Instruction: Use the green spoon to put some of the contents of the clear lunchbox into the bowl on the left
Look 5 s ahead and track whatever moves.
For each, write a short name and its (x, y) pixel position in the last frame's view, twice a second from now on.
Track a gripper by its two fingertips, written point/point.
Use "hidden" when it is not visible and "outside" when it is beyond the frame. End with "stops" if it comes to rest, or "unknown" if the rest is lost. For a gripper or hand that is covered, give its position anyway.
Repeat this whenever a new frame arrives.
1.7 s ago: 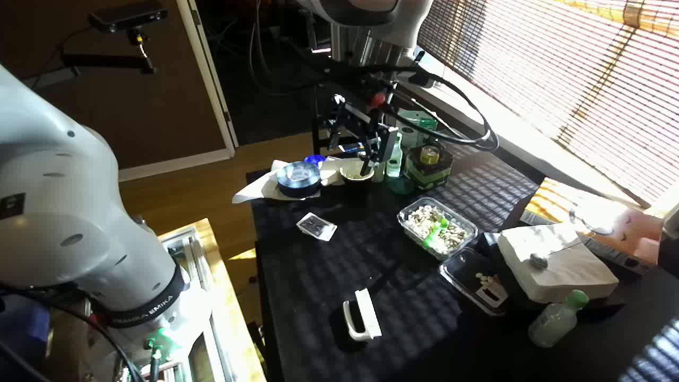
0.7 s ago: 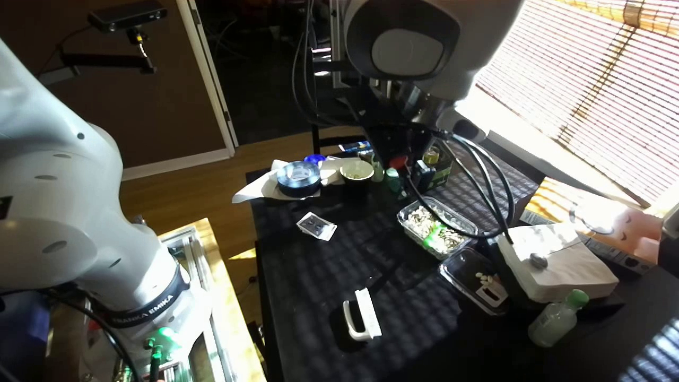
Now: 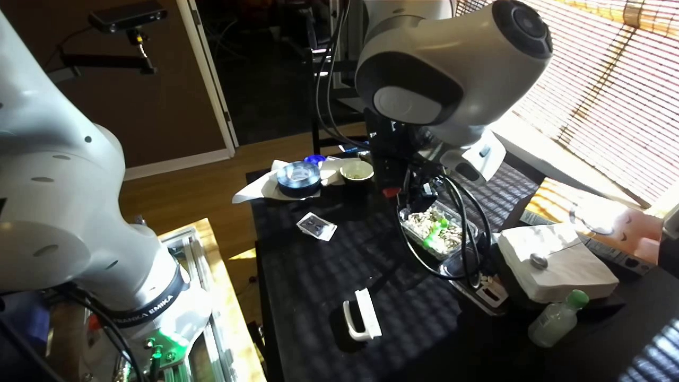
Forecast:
gripper: (404, 208)/(395, 169) (422, 211)/(427, 171) (452, 225)/(461, 184) (456, 235)/(465, 194) (438, 250)/(446, 213) (407, 250)/(415, 216) (417, 246)/(423, 211) (443, 228)/(449, 192) (441, 250)/(448, 215) (419, 257)/(427, 224) (422, 246)/(430, 214)

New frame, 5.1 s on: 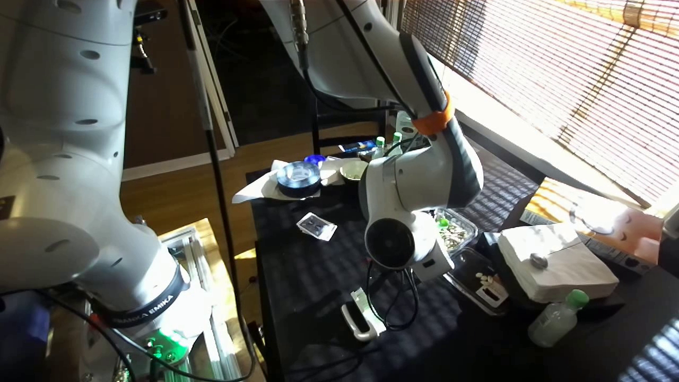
gripper: (423, 245)/(430, 213) (423, 240)/(430, 210) (423, 236)/(428, 216) (425, 227)/(426, 223) (430, 227)/(431, 223) (430, 241)/(430, 236) (425, 220)/(424, 216) (443, 223)/(441, 219) (427, 242)/(424, 238) (408, 229)/(408, 225) (400, 223)/(400, 219)

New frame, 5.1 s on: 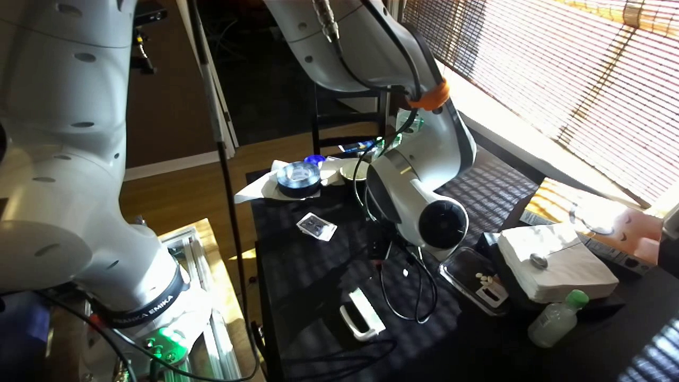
clear lunchbox with food: hidden hidden hidden hidden hidden (413, 206) (403, 199) (397, 197) stops
clear plastic lid with label: (477, 281) (479, 283) (498, 301) (506, 307) stops
stack of white napkins: (555, 263) (556, 264) (568, 270) (575, 273) stops
small grey napkin weight: (538, 261) (539, 262) (555, 272) (563, 277) stops
plastic bottle with green cap: (556, 320) (557, 321) (566, 333) stops
gripper: (399, 222)/(399, 218) (409, 224)/(409, 220) (452, 259)/(452, 255) (448, 250)/(448, 245) (430, 238)/(430, 234) (409, 223)/(410, 219) (392, 217)/(393, 214) (386, 209)/(387, 206) (382, 203)/(383, 200) (380, 201)/(381, 198) (379, 193)/(379, 190)

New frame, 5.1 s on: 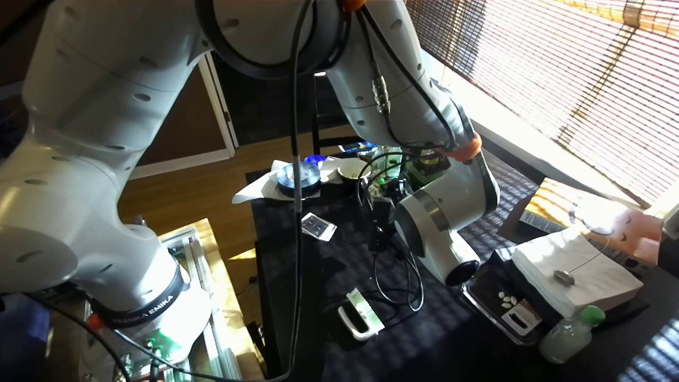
gripper: (380, 191)/(381, 188) (388, 188)/(389, 184) (384, 186)/(384, 182) (386, 187)/(386, 183) (386, 187)/(386, 183) (373, 182)/(373, 179) (353, 176)/(352, 173) (350, 176)/(349, 173) (358, 176)/(356, 174) (360, 176)/(357, 174) (369, 175)/(367, 173)

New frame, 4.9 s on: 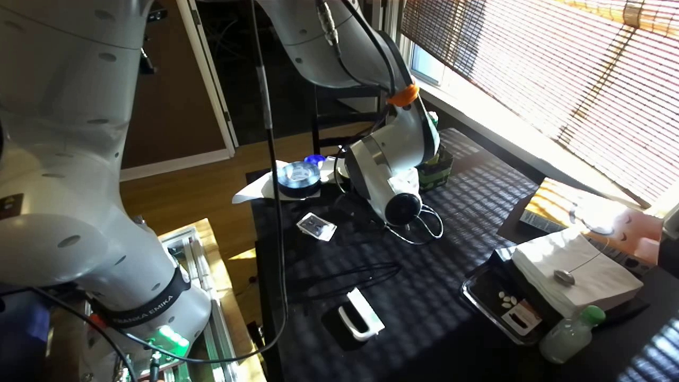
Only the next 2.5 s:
gripper: (364, 173)/(362, 171) (387, 188)/(385, 185) (396, 211)/(394, 208) (420, 226)/(418, 222) (441, 254)/(435, 235) (443, 223)/(427, 193)

